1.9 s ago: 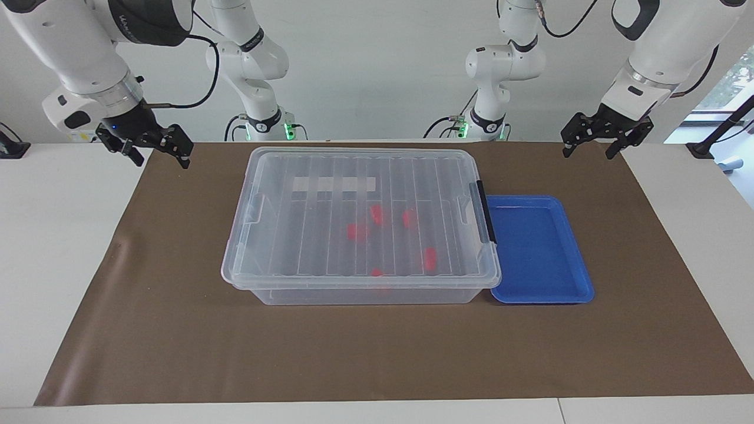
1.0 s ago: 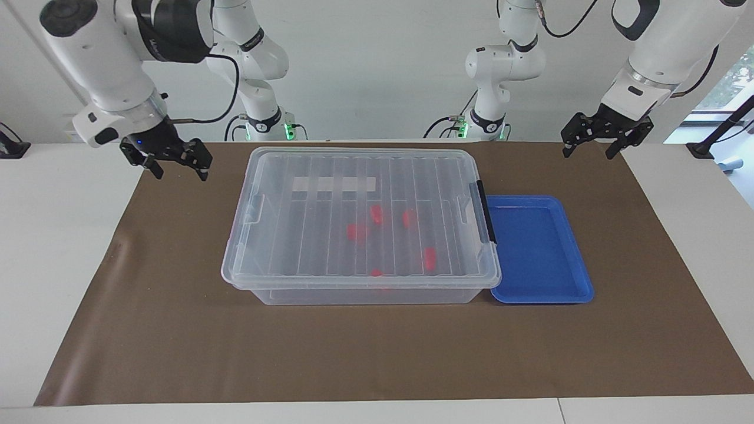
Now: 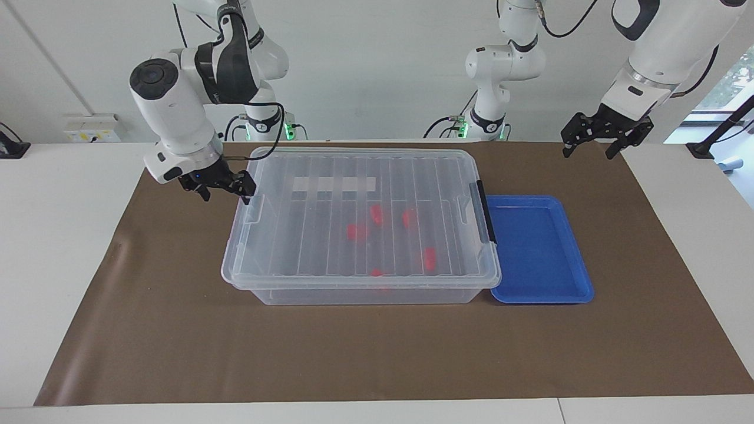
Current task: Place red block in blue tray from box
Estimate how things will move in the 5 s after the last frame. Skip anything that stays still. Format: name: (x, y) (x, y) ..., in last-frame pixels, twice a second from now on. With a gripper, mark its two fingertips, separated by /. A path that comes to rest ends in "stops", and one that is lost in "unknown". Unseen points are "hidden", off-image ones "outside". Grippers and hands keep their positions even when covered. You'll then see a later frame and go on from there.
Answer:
clear plastic lid: (362, 214) (361, 214) (343, 213) (319, 213) (295, 212) (277, 211) (266, 211) stops
robot's left gripper: (570, 153)/(610, 154) (570, 153)/(610, 154) (570, 153)/(610, 154) (569, 153)/(610, 154) (567, 153)/(608, 155) (522, 162)/(564, 167) (463, 183)/(502, 190) (423, 224)/(458, 228) (416, 246)/(449, 249) (417, 256)/(449, 259) (423, 259)/(435, 260)
robot's right gripper: (210, 201)/(247, 205) (210, 205)/(246, 208) (192, 207)/(228, 208) (170, 211)/(207, 209) (136, 208)/(174, 205) (123, 205)/(162, 201) (118, 204)/(156, 200) (119, 191)/(161, 188) (132, 157)/(175, 155) (140, 157)/(182, 156) (139, 158)/(182, 157)

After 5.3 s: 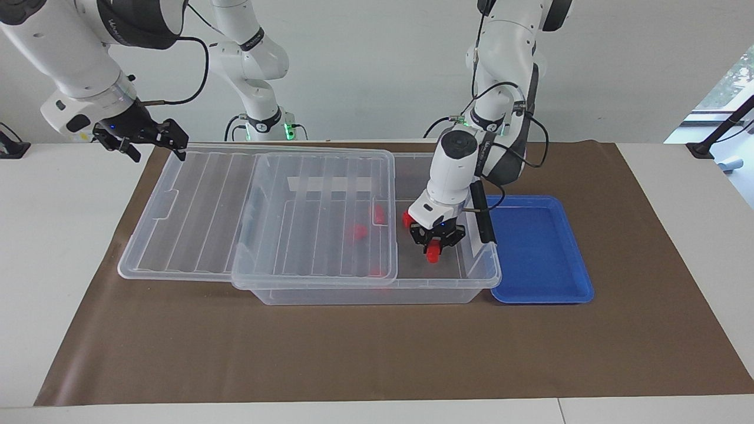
red block: (434, 251) (449, 213) (474, 200) (518, 213) (534, 237) (531, 248) stops
robot's left gripper: (426, 253)/(438, 254) (440, 217)/(453, 218) (484, 193)/(498, 193) (532, 216)/(545, 215) (526, 242)/(538, 242) (525, 248)/(536, 248) (524, 247)/(545, 246) (529, 237)/(562, 236) (550, 208)/(587, 206) (569, 179)/(608, 176) (577, 168)/(615, 165)

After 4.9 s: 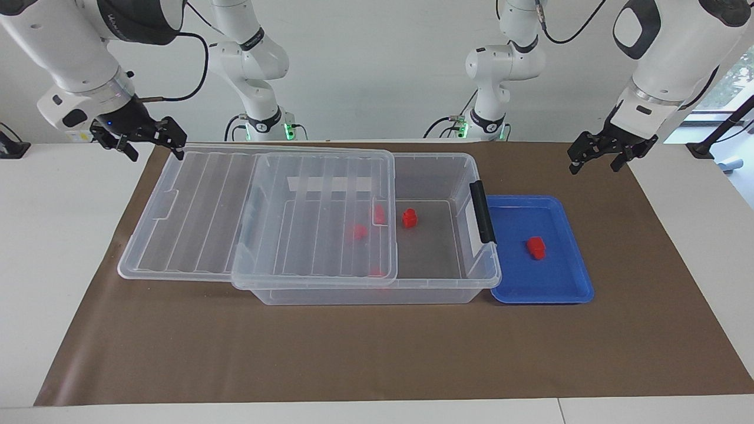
clear plastic lid: (266, 211) (266, 211) (266, 211) (266, 211) (266, 211) (266, 211) (266, 211) (267, 211) (274, 211) (284, 212) (313, 213)
robot's right gripper: (137, 157)/(180, 156) (137, 157)/(180, 156) (137, 157)/(180, 156) (137, 157)/(180, 156) (137, 157)/(180, 156) (132, 164)/(174, 163) (128, 184)/(137, 184) (137, 205)/(137, 205) (145, 207)/(145, 207) (159, 209)/(159, 209) (188, 212)/(189, 212)

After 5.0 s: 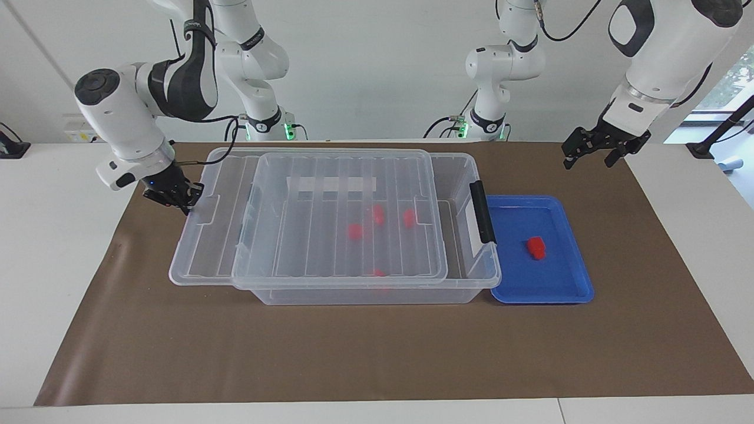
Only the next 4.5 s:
clear plastic lid: (312, 213) (330, 213) (344, 213) (351, 213) (355, 214) (362, 214) stops
robot's right gripper: (187, 212)/(187, 212) (205, 213)/(205, 213) (218, 213)/(218, 213) (225, 212)/(226, 212) (231, 212)/(232, 212) (235, 211)/(235, 211) (205, 189)/(216, 190) (164, 150)/(205, 155) (142, 154)/(182, 158) (145, 155)/(186, 158)

